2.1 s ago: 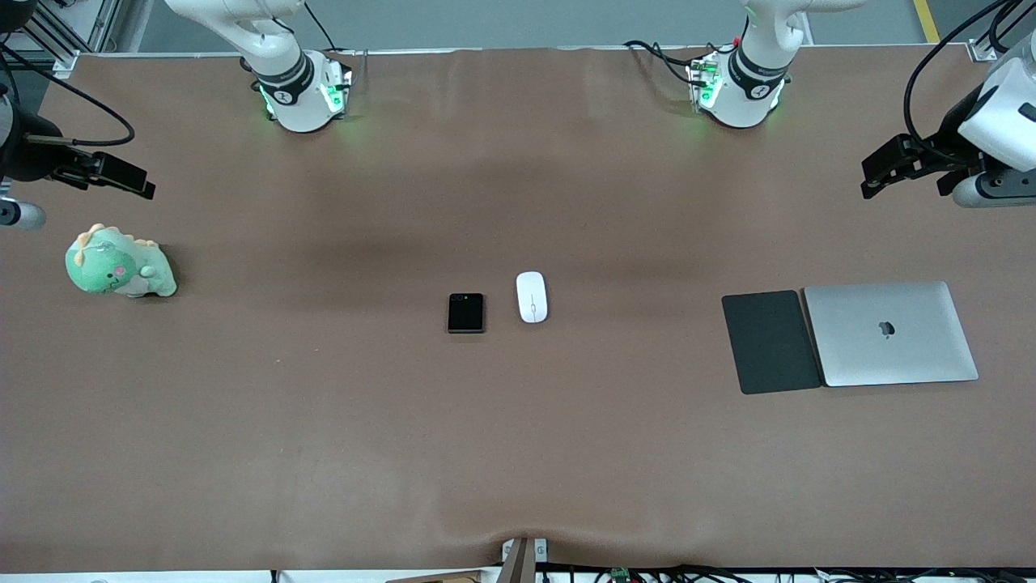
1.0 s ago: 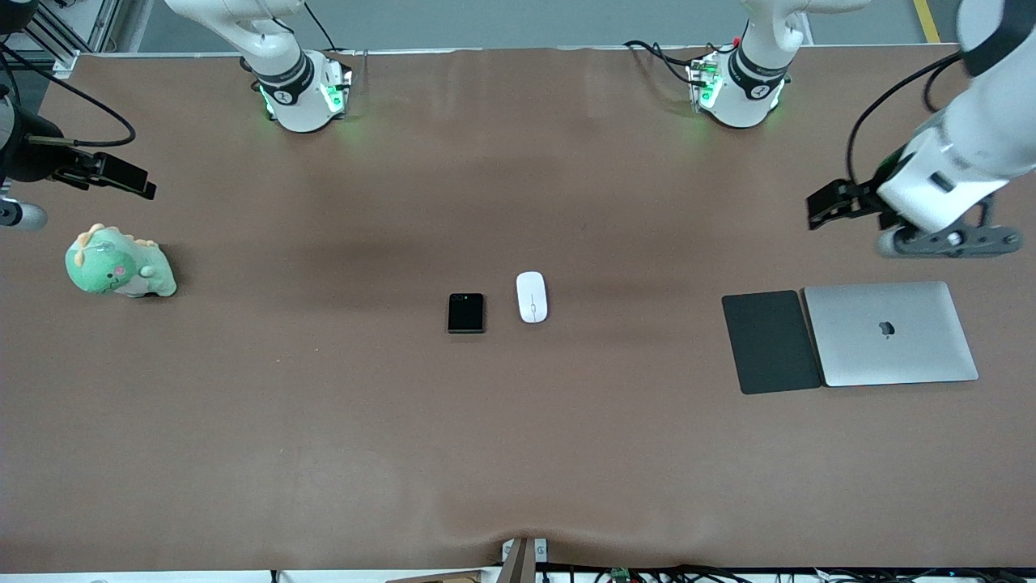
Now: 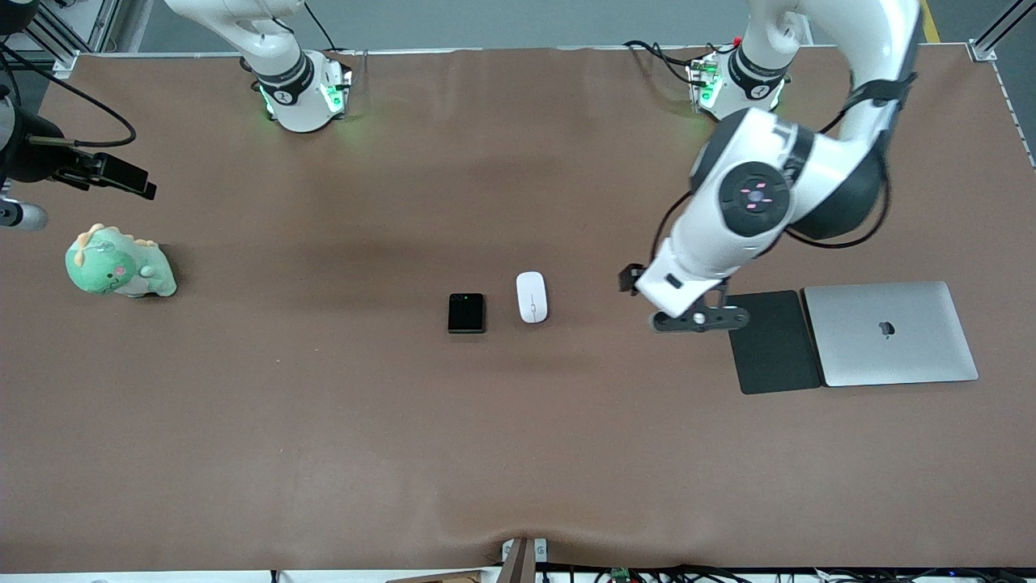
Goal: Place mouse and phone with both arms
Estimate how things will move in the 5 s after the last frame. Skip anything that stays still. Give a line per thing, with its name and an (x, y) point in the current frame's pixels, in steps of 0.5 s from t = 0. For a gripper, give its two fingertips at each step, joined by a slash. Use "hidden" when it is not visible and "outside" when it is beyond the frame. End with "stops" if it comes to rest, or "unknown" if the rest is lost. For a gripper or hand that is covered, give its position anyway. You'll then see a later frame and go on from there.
white computer mouse: (531, 296) (531, 296) hidden hidden hidden hidden hidden hidden (701, 336) (761, 346) (773, 347)
robot's left gripper: (635, 290)/(688, 287) (557, 297)/(604, 292) (519, 302)/(561, 294) (513, 302)/(553, 295) (513, 303)/(551, 296) (519, 303)/(545, 299) (526, 315)/(552, 310) (592, 337)/(621, 332) (689, 344)/(719, 340) (756, 353)/(784, 349) (764, 354)/(791, 352)
robot's right gripper: (93, 185)/(153, 193) (93, 185)/(153, 193) (94, 186)/(154, 193) (94, 186)/(154, 194) (89, 190)/(151, 192) (97, 210)/(158, 210) (95, 238)/(158, 235) (125, 266)/(186, 260) (166, 280)/(226, 275) (223, 292)/(278, 288) (271, 291)/(325, 286)

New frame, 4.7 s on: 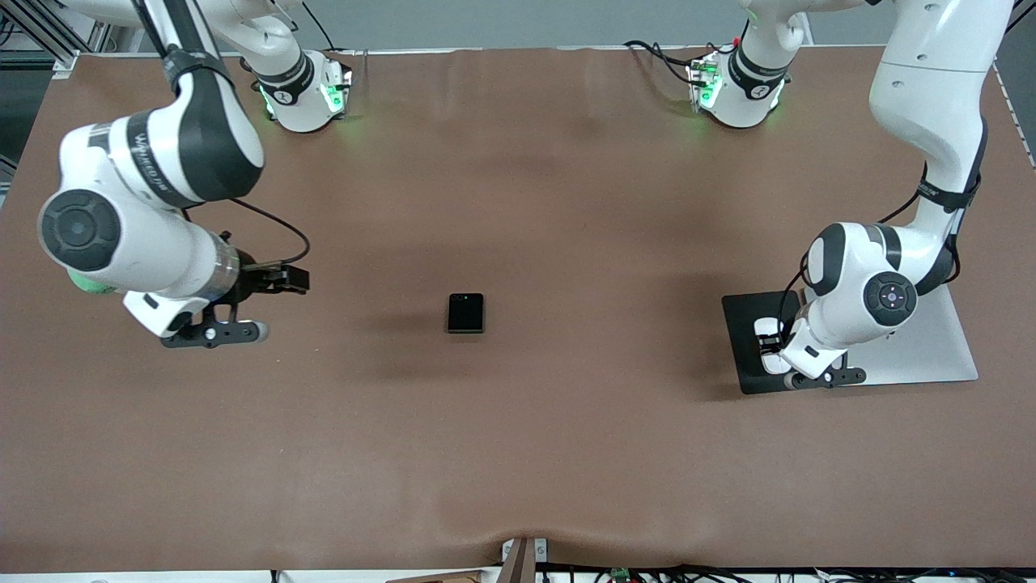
small black phone: (466, 313) (466, 313) (466, 313) (466, 313) (466, 313) (466, 313) (466, 313) (466, 313) (456, 313) (424, 313) (376, 310)
robot's left gripper: (759, 352)/(787, 349) (762, 354)/(788, 352) (760, 353)/(786, 351) (762, 365)/(806, 361) (817, 352)/(871, 347) (865, 273)/(933, 267) (874, 209)/(945, 203) (870, 190)/(940, 183) (859, 189)/(928, 184) (852, 184)/(921, 180) (856, 180)/(925, 175)
robot's right gripper: (249, 293)/(303, 288) (290, 292)/(343, 288) (355, 299)/(404, 299) (402, 305)/(449, 307) (437, 309)/(481, 309) (439, 314)/(481, 315) (443, 316)/(484, 316) (449, 316)/(484, 317) (443, 311)/(477, 313) (405, 314)/(441, 316) (360, 312)/(398, 315)

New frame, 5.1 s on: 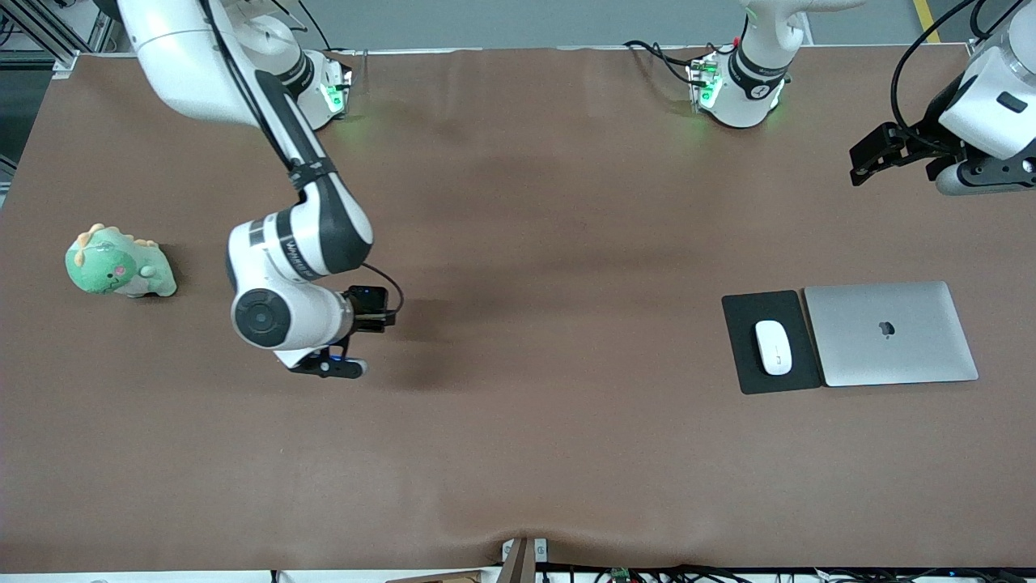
small black phone: (367, 309) (318, 312) (276, 304) (248, 289) (239, 284) stops
robot's right gripper: (350, 311)/(387, 315) (299, 316)/(335, 318) (259, 308)/(294, 309) (231, 293)/(264, 293) (214, 287)/(246, 285) (210, 284)/(247, 282) (187, 291)/(228, 287) (134, 280)/(186, 274) (88, 243)/(146, 236) (86, 234)/(147, 226) (32, 255)/(100, 250)

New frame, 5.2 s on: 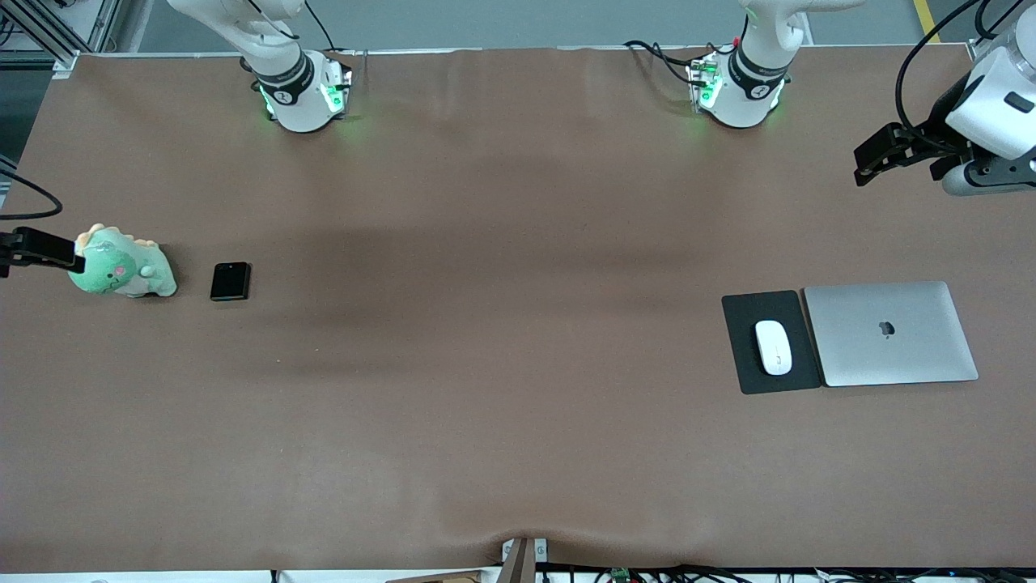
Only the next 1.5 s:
robot's right gripper: (13, 270)/(83, 266) (23, 251)/(93, 256) (48, 229)/(115, 231) (49, 231)/(117, 232)

